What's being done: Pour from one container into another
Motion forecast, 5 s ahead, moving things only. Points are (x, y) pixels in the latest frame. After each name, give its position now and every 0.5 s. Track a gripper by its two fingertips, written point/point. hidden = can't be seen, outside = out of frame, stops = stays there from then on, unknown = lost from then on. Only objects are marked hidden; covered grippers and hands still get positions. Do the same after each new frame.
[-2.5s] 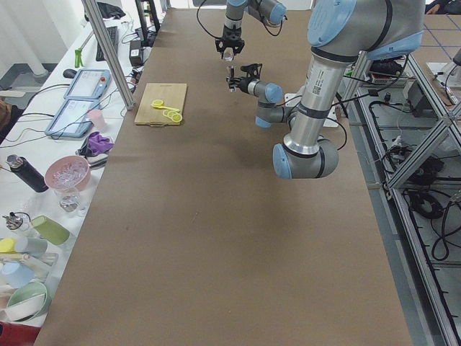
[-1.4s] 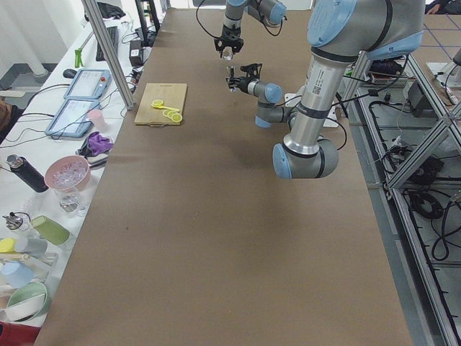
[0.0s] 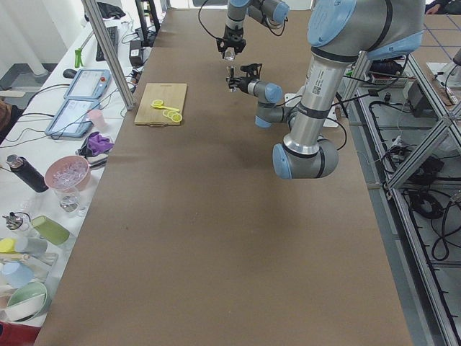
small clear glass cup: (230, 55) (230, 55) (230, 55) (230, 54) (229, 53) (227, 49) (224, 41) (220, 35) (218, 31) stops
steel jigger: (231, 79) (231, 79) (231, 79) (231, 79) (231, 79) (231, 79) (231, 79) (229, 79) (222, 79) (214, 80) (197, 87)
robot's left gripper: (228, 80)/(230, 79) (228, 80)/(230, 79) (228, 80)/(230, 79) (228, 80)/(230, 79) (228, 80)/(230, 79) (227, 80)/(230, 79) (227, 80)/(230, 79) (227, 80)/(230, 79) (221, 80)/(224, 79) (205, 81)/(207, 81) (181, 87)/(184, 87)
robot's right gripper: (234, 61)/(225, 61) (234, 61)/(225, 61) (234, 61)/(225, 61) (234, 61)/(225, 60) (234, 61)/(225, 60) (232, 57)/(223, 56) (228, 48)/(219, 47) (225, 42)/(217, 41) (224, 37)/(216, 36) (220, 35)/(212, 34) (217, 38)/(210, 36)

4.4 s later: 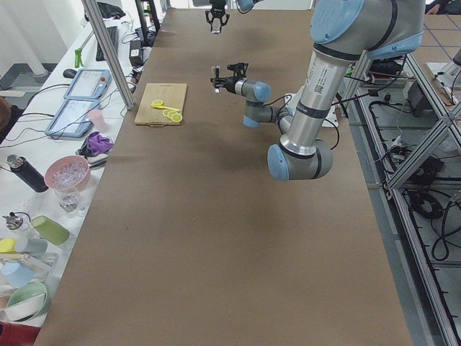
small clear glass cup: (216, 28) (215, 31) (215, 33) (214, 35) (213, 36) (215, 38) (217, 40) (218, 43) (219, 47) (220, 51) (219, 51)
steel jigger: (216, 79) (199, 86) (182, 92) (181, 108) (183, 124) (184, 123) (184, 123) (188, 126) (193, 132) (199, 138) (202, 147)
robot's left gripper: (208, 81)/(211, 80) (184, 86)/(187, 86) (175, 93)/(178, 93) (173, 110)/(177, 110) (178, 125)/(182, 124) (180, 124)/(183, 123) (179, 124)/(183, 122) (183, 130)/(185, 127) (189, 136)/(190, 133) (195, 141)/(195, 138) (197, 152)/(197, 148)
robot's right gripper: (220, 35)/(213, 34) (217, 37)/(210, 36) (219, 40)/(212, 39) (220, 41)/(213, 40) (216, 42)/(209, 41) (217, 45)/(211, 42) (221, 47)/(215, 44) (222, 52)/(215, 50) (222, 54)/(216, 52) stops

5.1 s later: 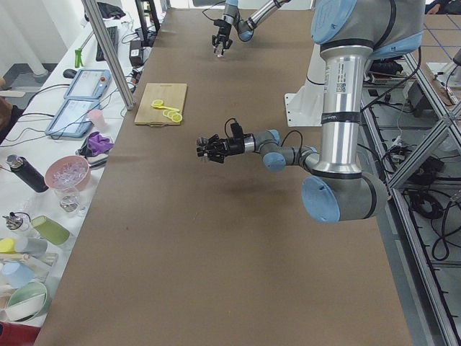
small clear glass cup: (219, 51) (216, 56) (214, 61) (215, 63) stops
steel jigger: (203, 149) (206, 154) (209, 158) (212, 163) (216, 168) (218, 170) (220, 172) (222, 173) (223, 173) stops
robot's left gripper: (198, 155)/(197, 151) (200, 162)/(200, 158) (206, 164)/(205, 160) (209, 167)/(208, 163) (210, 173)/(210, 169) (213, 175)/(213, 172) (215, 176)/(215, 172) (216, 176)/(216, 172) stops
robot's right gripper: (223, 57)/(216, 55) (218, 63)/(212, 61) (218, 69)/(211, 67) (219, 71)/(212, 69) (219, 72)/(213, 70) (222, 70)/(211, 67) (221, 65)/(209, 61) (217, 51)/(206, 46) (213, 43)/(204, 37) (212, 35)/(207, 27) (218, 26)/(217, 18)

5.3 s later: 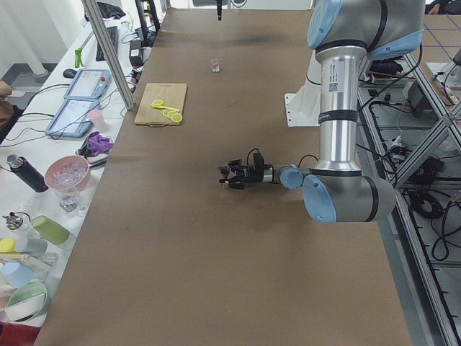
robot's left gripper: (219, 180)/(218, 170) (222, 182)/(221, 166) (224, 178)/(225, 163) (226, 178)/(227, 162) (227, 174)/(229, 159) (228, 173)/(229, 157) (228, 165)/(230, 149) (230, 155)/(231, 140) (230, 146)/(231, 132) (229, 129)/(229, 117) (218, 121)/(217, 109)
robot's right gripper: (223, 20)/(223, 15) (228, 12)/(232, 7) (232, 8)/(235, 2) (236, 7)/(236, 1) stops

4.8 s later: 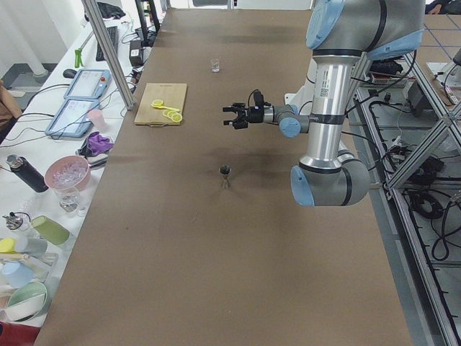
robot's left gripper: (223, 122)/(222, 111) (208, 116)/(207, 105) (196, 107)/(194, 95) (180, 102)/(185, 92) (167, 116)/(180, 112) (179, 158)/(195, 151) (184, 197)/(200, 185) (187, 229)/(199, 210) (204, 246)/(209, 220) (217, 230)/(215, 204) (224, 234)/(220, 208)

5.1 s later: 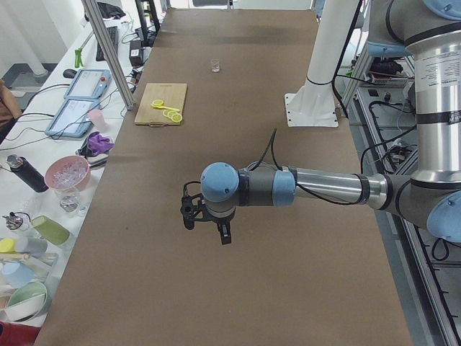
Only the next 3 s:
robot's left gripper: (225, 237)/(221, 211) (227, 252)/(222, 224) (226, 263)/(219, 236) (224, 260)/(215, 234) (223, 260)/(215, 234) stops

